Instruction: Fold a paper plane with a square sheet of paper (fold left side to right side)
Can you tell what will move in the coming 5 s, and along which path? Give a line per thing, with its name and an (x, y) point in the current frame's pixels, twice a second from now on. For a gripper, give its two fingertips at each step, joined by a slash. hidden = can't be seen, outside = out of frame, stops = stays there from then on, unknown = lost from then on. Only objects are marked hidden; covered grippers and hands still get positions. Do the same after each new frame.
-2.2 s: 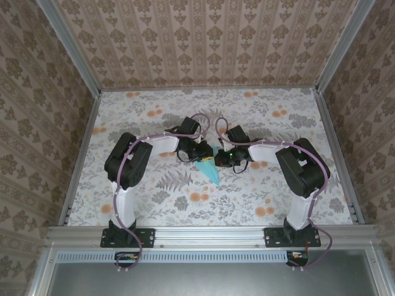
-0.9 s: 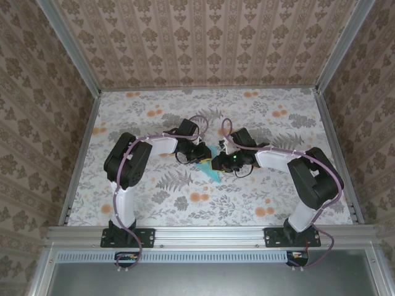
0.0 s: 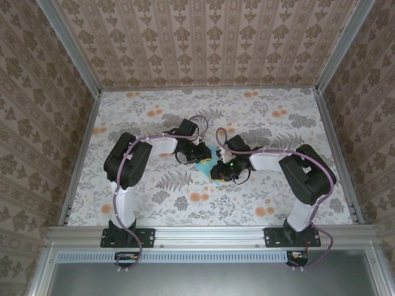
robot's left gripper: (208, 160)/(210, 159) (208, 160)/(210, 159) (208, 161)/(210, 159) (208, 161)/(210, 159) (208, 161)/(210, 160) (208, 160)/(211, 159) (210, 161)/(211, 160) (213, 169)/(214, 169) (212, 169)/(213, 169) (210, 164)/(210, 164) (205, 155)/(206, 154)
robot's right gripper: (210, 179)/(213, 180) (211, 181)/(213, 181) (213, 183)/(216, 184) (218, 188)/(218, 188) (213, 174)/(213, 174) (215, 176)/(215, 177) stops

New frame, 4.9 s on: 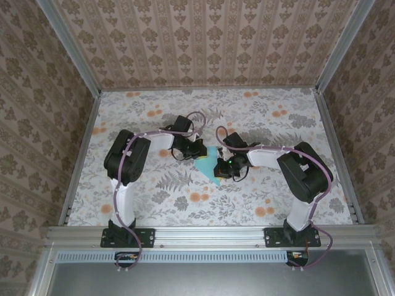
light blue paper: (208, 162) (208, 162) (208, 162) (208, 162) (208, 162) (208, 162) (211, 163) (211, 155) (210, 141) (210, 133) (211, 133)
robot's left gripper: (206, 156)/(206, 156) (203, 152)/(203, 152) (196, 144)/(198, 143) (178, 140)/(184, 137) (190, 157)/(197, 153) (200, 157)/(207, 153) (207, 155)/(213, 152) (213, 149)/(214, 148) (207, 121)/(207, 121) stops
robot's right gripper: (216, 177)/(216, 177) (215, 177)/(216, 177) (215, 177)/(215, 177) (213, 167)/(220, 168) (215, 159)/(223, 159) (215, 160)/(223, 160) (220, 157)/(229, 159) (221, 158)/(233, 162) (217, 149)/(224, 156) (212, 148)/(215, 153) (217, 141)/(218, 144)

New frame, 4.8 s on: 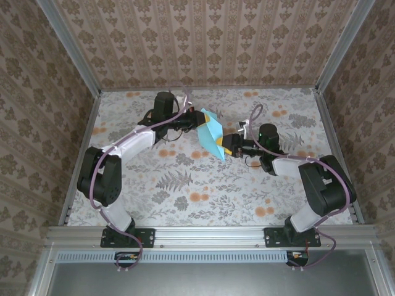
light blue paper: (210, 133) (211, 133) (218, 132) hidden (214, 157) (218, 163) (216, 162) (217, 163) stops
robot's left gripper: (208, 120)/(208, 120) (208, 122)/(209, 121) (179, 126)/(187, 122) (151, 135)/(163, 130) (147, 135)/(159, 130) (156, 142)/(167, 136) (183, 155)/(192, 149) (205, 154)/(211, 150) (206, 153)/(206, 153) stops
robot's right gripper: (216, 142)/(218, 146) (218, 142)/(218, 143) (224, 141)/(225, 141) (228, 147)/(230, 146) (220, 162)/(221, 160) (213, 176)/(219, 167) (223, 165)/(238, 159) (232, 152)/(249, 154) (225, 152)/(236, 154) (218, 152)/(225, 153) (217, 151)/(221, 152)

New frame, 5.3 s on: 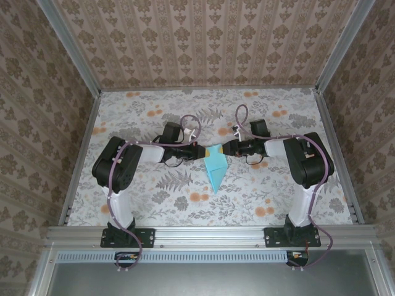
light blue paper: (215, 165) (216, 168) (215, 167) (212, 166) (212, 165) (212, 165) (211, 164) (214, 160) (217, 157) stops
robot's left gripper: (208, 155)/(208, 155) (201, 154)/(209, 154) (204, 159)/(216, 167) (206, 173)/(220, 183) (206, 173)/(216, 181) (208, 175)/(212, 178) (210, 176)/(210, 176) (212, 169)/(212, 169) (218, 166)/(218, 166) stops
robot's right gripper: (219, 151)/(221, 152) (224, 153)/(224, 153) (223, 151)/(223, 151) (221, 151)/(221, 151) (221, 152)/(221, 152) (220, 151)/(220, 151) (223, 145)/(229, 148) (235, 147)/(245, 151) (224, 153)/(233, 156) (222, 154)/(229, 157) (218, 154)/(224, 157)

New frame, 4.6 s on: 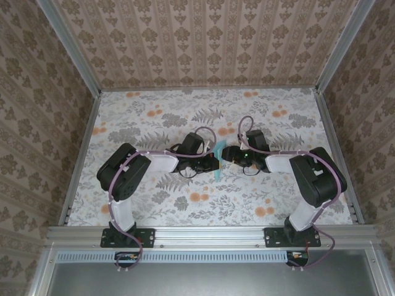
robot's left gripper: (219, 167)/(219, 167) (220, 167)/(220, 167) (218, 167)/(221, 167) (208, 161)/(212, 158) (212, 161)/(216, 158) (215, 161)/(218, 159) (217, 160)/(217, 160) (215, 159)/(215, 158) stops
robot's right gripper: (221, 155)/(229, 158) (218, 154)/(224, 157) (218, 155)/(223, 157) (218, 155)/(223, 157) (218, 155)/(223, 157) (219, 155)/(223, 157) (219, 155)/(223, 157) (219, 152)/(226, 155) (217, 147)/(223, 151) (215, 149)/(222, 153) (214, 150)/(221, 154)

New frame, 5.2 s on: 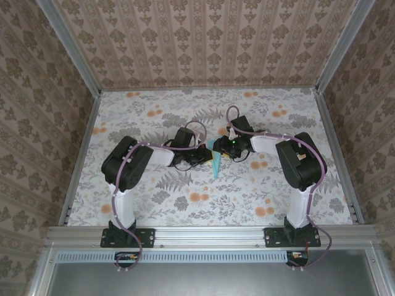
robot's left gripper: (213, 158)/(213, 158) (211, 157)/(211, 157) (211, 158)/(211, 158) (211, 158)/(211, 158) (211, 158)/(211, 158) (211, 159)/(211, 159) (207, 158)/(209, 157) (213, 158)/(215, 157) (216, 167)/(218, 166) (214, 170)/(216, 169) (215, 171)/(217, 170)

